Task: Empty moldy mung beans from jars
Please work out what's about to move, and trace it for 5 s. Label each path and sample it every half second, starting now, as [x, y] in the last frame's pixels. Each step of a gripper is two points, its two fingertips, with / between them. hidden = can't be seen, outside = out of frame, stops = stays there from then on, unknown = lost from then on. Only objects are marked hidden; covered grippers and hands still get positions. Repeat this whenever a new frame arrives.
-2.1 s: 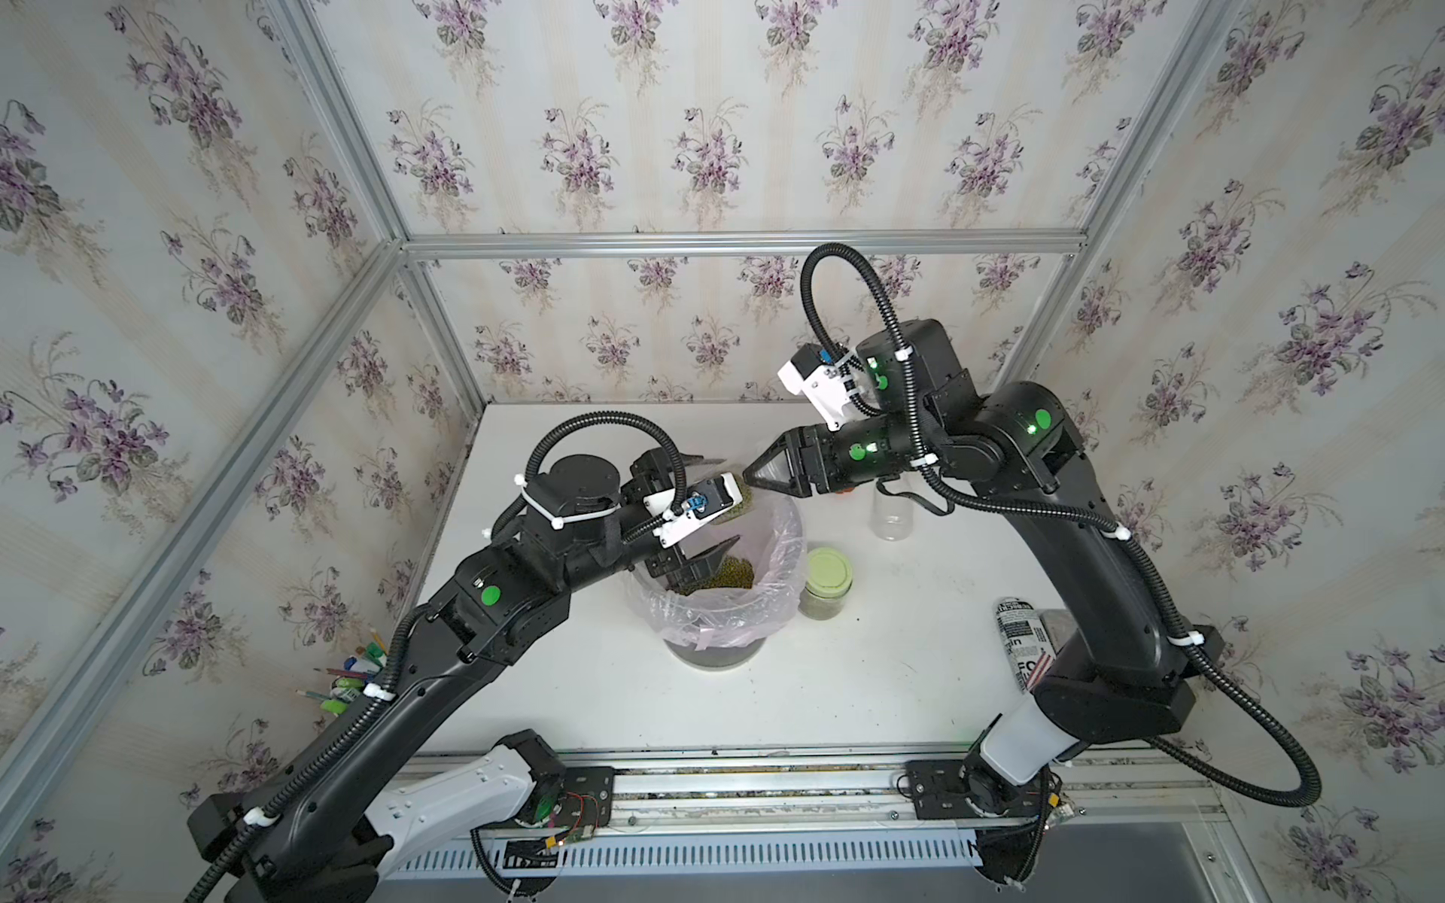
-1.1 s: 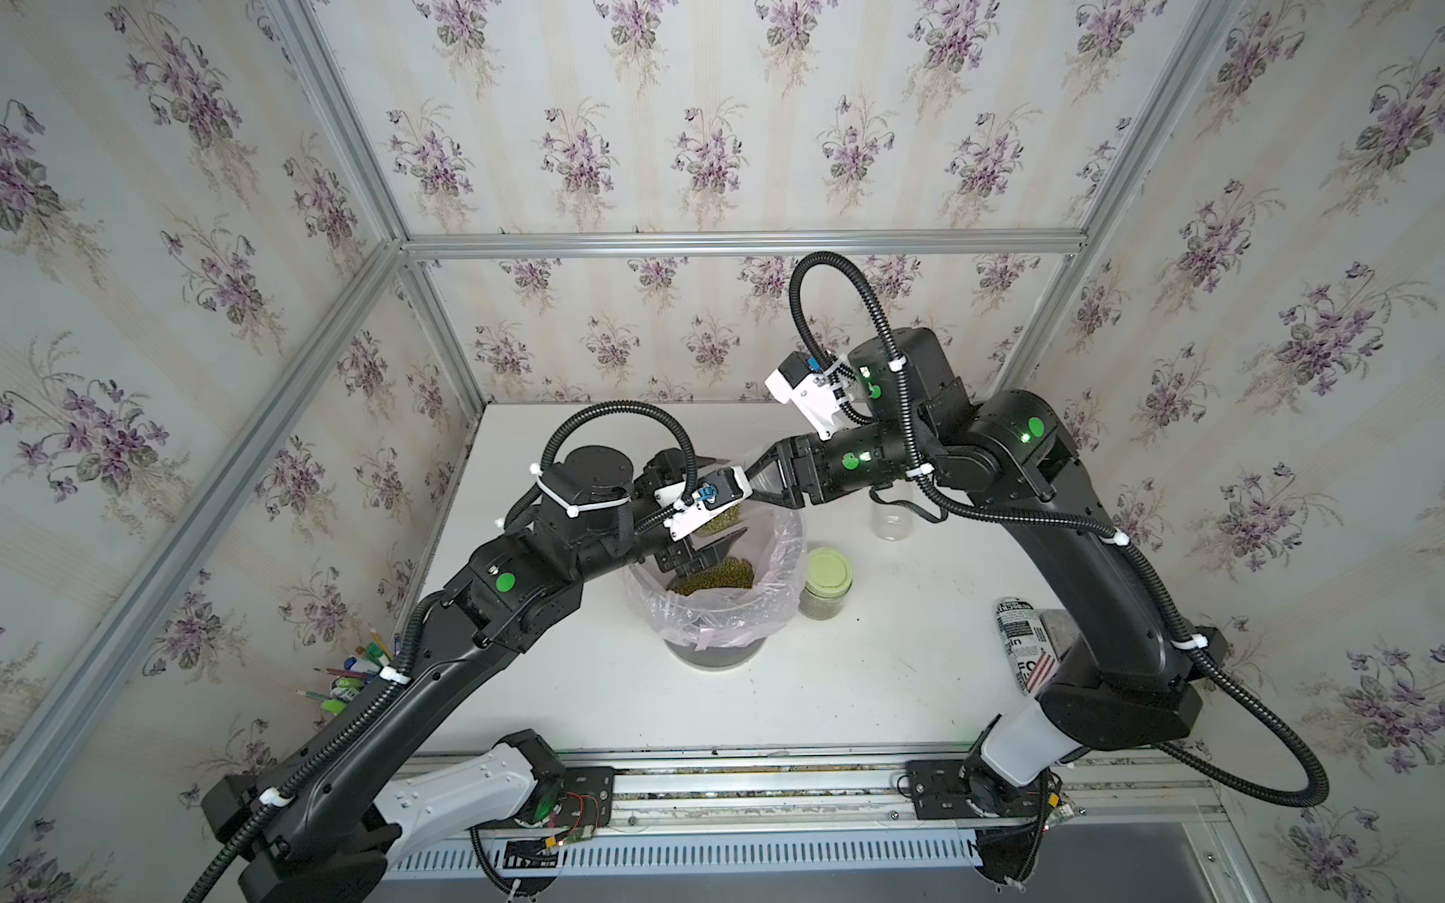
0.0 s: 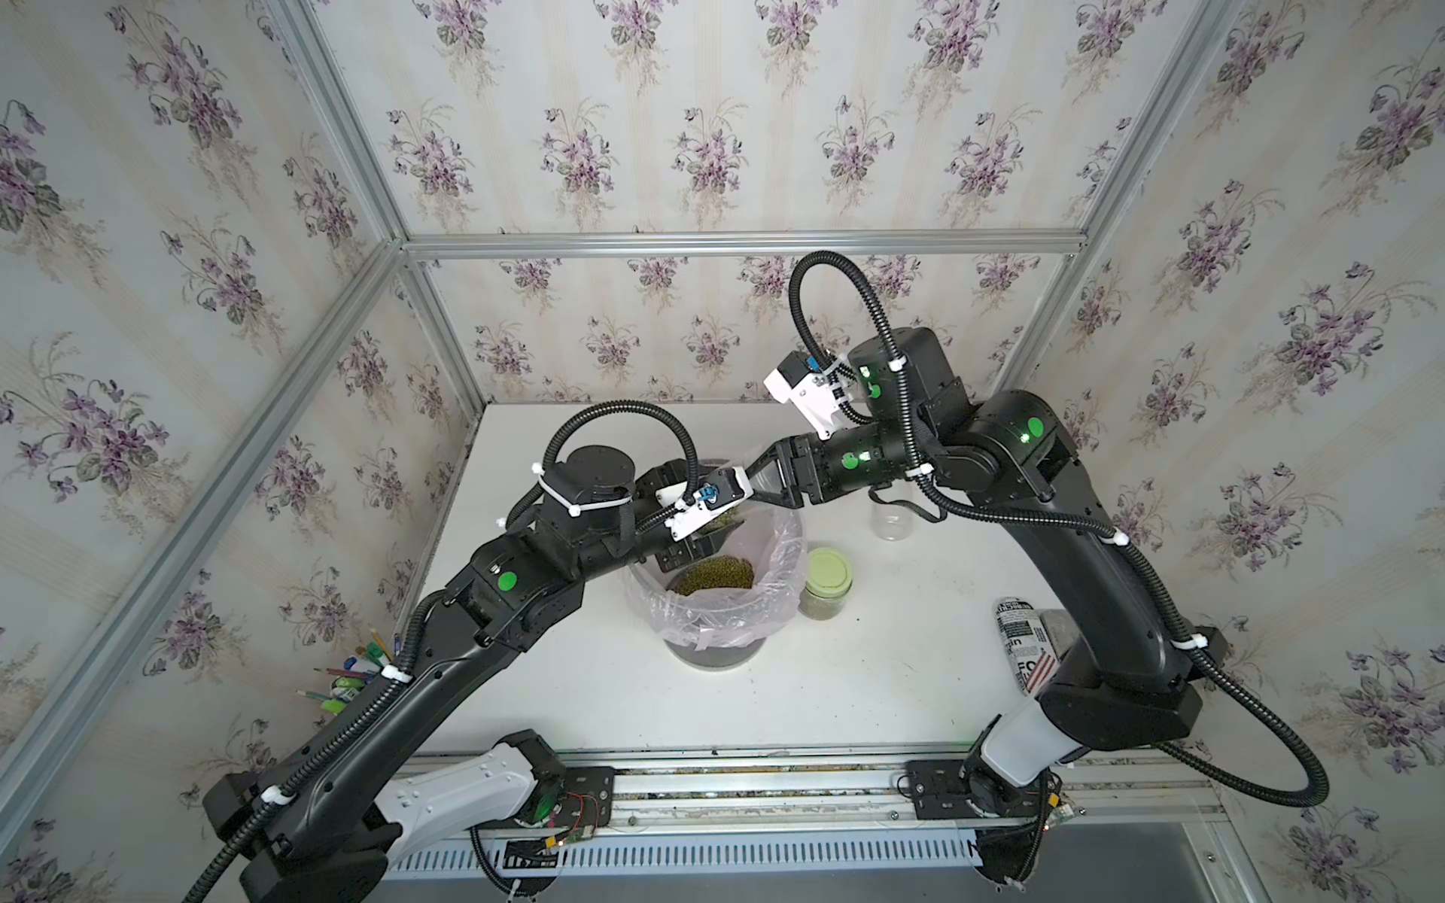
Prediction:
robot's right gripper: [738, 487]/[766, 479] [734, 482]/[769, 473] [736, 481]/[776, 471] [745, 486]/[787, 476] [750, 485]/[790, 475] [754, 485]/[791, 476] [757, 491]/[789, 483] [757, 491]/[788, 482] [758, 497]/[785, 486] [762, 503]/[785, 483] [768, 518]/[784, 485]

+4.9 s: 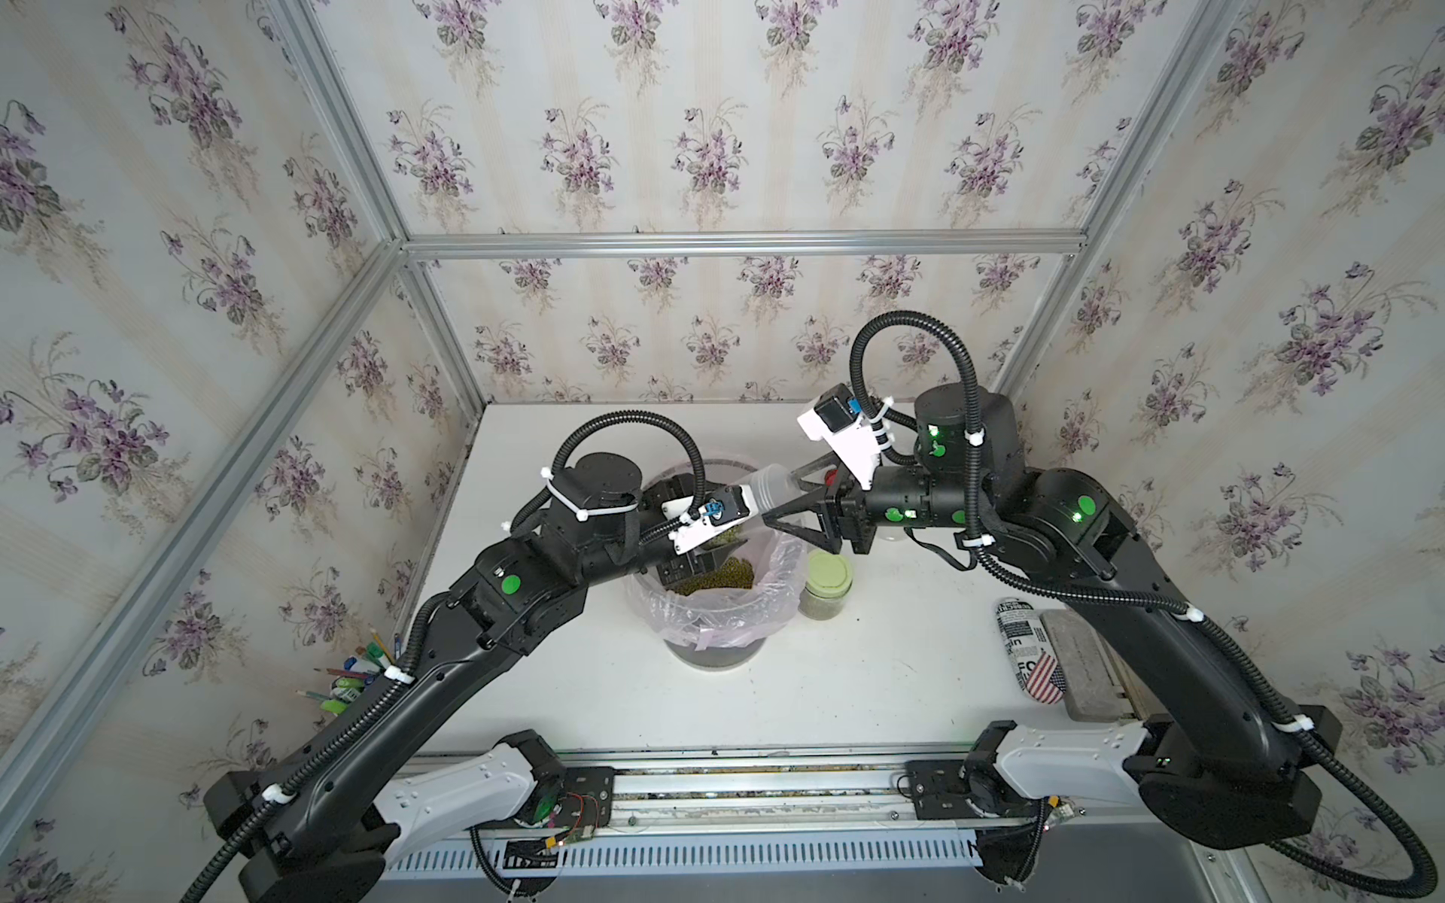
robot's right gripper: [767, 516]/[785, 484] [771, 526]/[783, 487] [781, 521]/[787, 478] [791, 533]/[793, 485] [790, 523]/[791, 475] [780, 525]/[793, 463] [765, 449]/[804, 417] [777, 458]/[824, 449] [758, 480]/[804, 468] [765, 485]/[797, 476] [770, 485]/[795, 474]

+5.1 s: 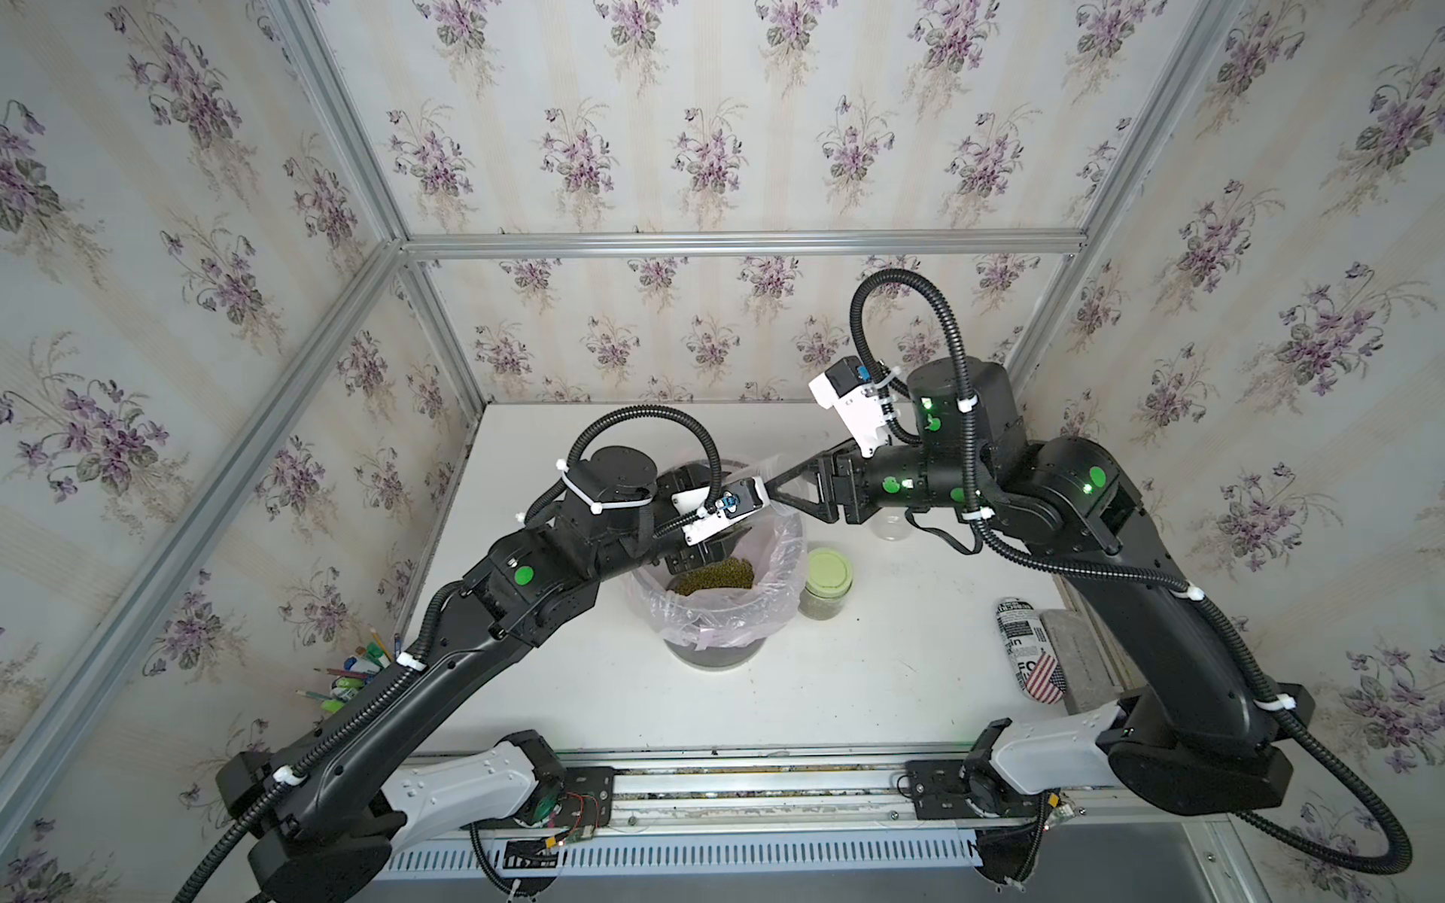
clear jar of mung beans: [743, 503] [743, 503] [742, 503] [741, 503] [735, 495] [720, 475] [709, 464] [702, 461] [699, 464] stops
clear jar lid: [777, 476] [781, 479] [792, 470] [804, 461] [811, 456] hidden hidden hidden hidden hidden [973, 509]
robot's left gripper: [729, 477]/[747, 524] [734, 478]/[751, 526] [741, 485]/[756, 534] [737, 481]/[753, 530] [726, 472]/[744, 520] [702, 451]/[726, 497] [690, 442]/[717, 486] [681, 442]/[710, 485] [677, 446]/[706, 488] stops
robot's right gripper: [771, 488]/[796, 475] [775, 501]/[792, 469] [782, 520]/[789, 473] [796, 513]/[802, 465] [815, 440]/[838, 404] [854, 384]/[892, 373] [933, 397]/[969, 404] [938, 425]/[970, 436] [957, 461]/[986, 477] [968, 493]/[995, 509] [967, 505]/[994, 520]

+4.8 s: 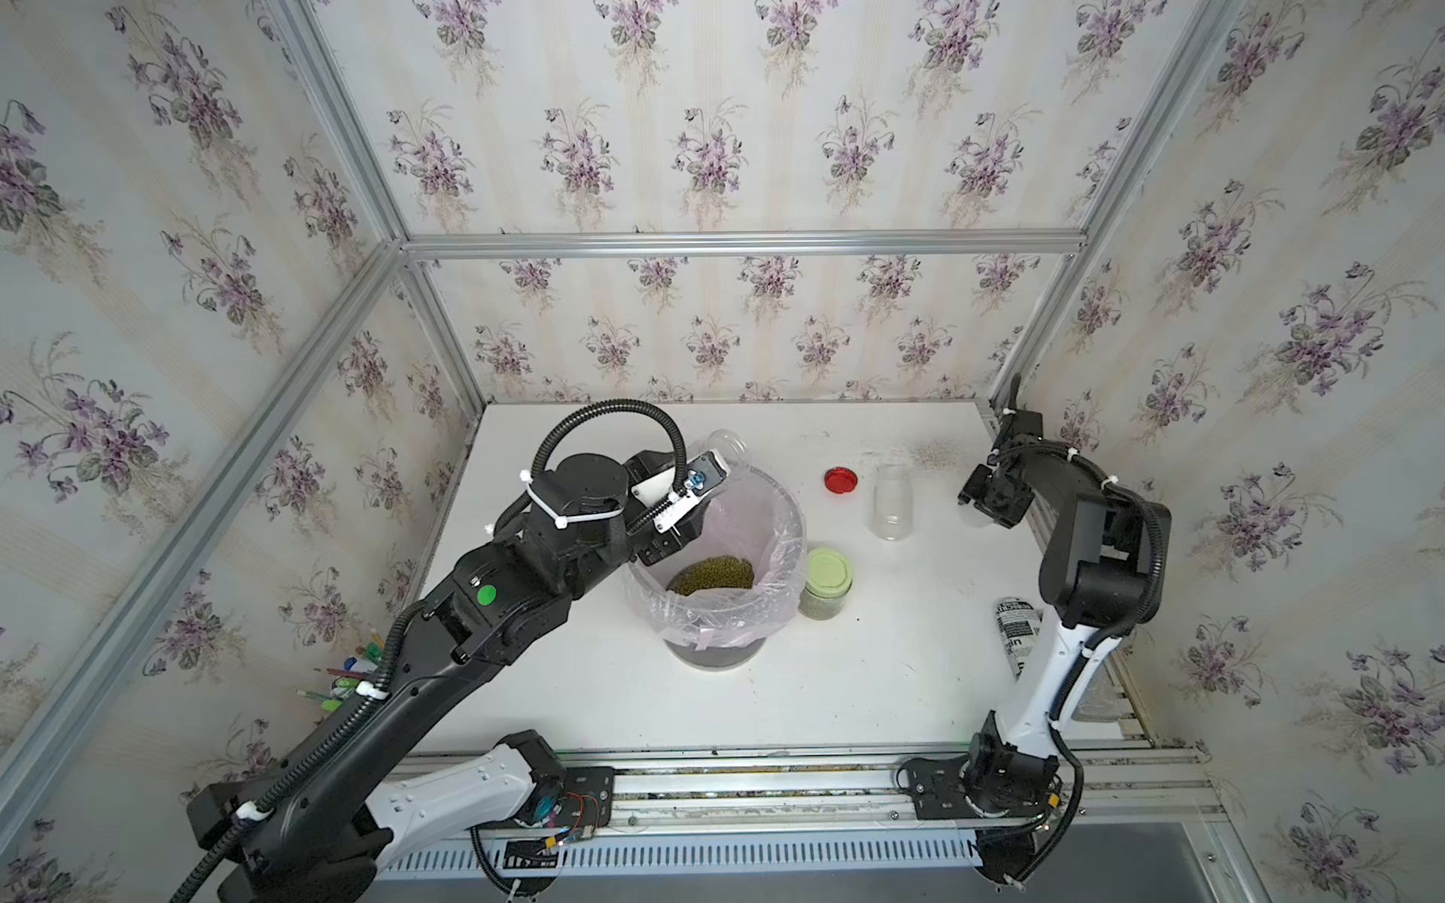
clear jar of mung beans: [695, 472] [695, 472] [695, 472] [695, 472] [695, 470] [690, 466] [684, 463] [671, 461] [656, 470] [648, 478] [643, 487]
robot's left gripper: [677, 456]/[705, 498] [676, 457]/[704, 499] [676, 456]/[704, 498] [676, 456]/[704, 498] [674, 454]/[701, 495] [662, 449]/[690, 489] [654, 444]/[684, 482] [642, 439]/[668, 478] [624, 443]/[642, 483] [625, 450]/[637, 490] [628, 458]/[634, 497]
robot's right gripper: [966, 502]/[993, 518] [966, 505]/[992, 520] [961, 502]/[998, 524] [985, 470]/[1024, 495] [973, 444]/[1016, 468] [927, 450]/[972, 468] stops

